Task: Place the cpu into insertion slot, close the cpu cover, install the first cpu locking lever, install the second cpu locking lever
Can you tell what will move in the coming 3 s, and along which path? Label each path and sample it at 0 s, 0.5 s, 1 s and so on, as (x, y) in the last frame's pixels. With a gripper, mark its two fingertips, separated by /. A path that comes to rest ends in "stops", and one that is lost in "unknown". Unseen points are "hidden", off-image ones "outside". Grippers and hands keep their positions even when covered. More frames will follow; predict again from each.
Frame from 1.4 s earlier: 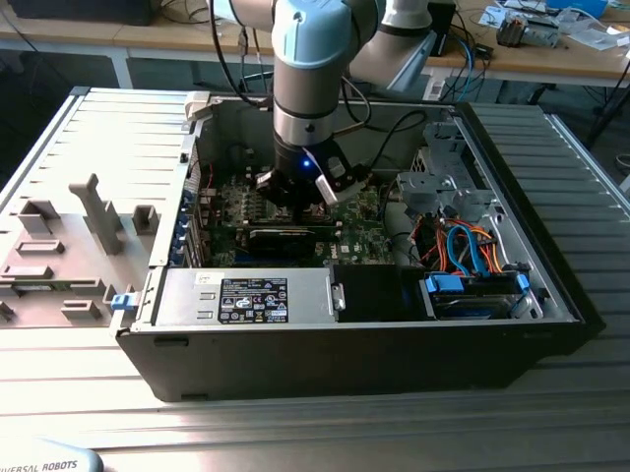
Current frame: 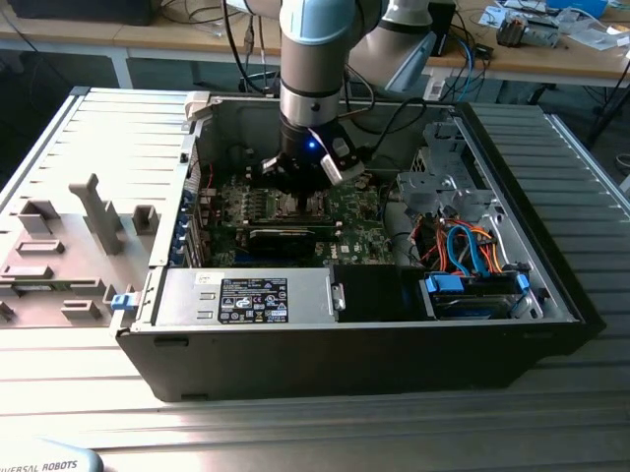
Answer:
gripper: (302, 207)/(301, 207) (302, 205)/(302, 205) (302, 204)/(302, 204) (302, 202)/(302, 203) (303, 202)/(302, 202) (303, 200)/(302, 200) (303, 194)/(303, 194)

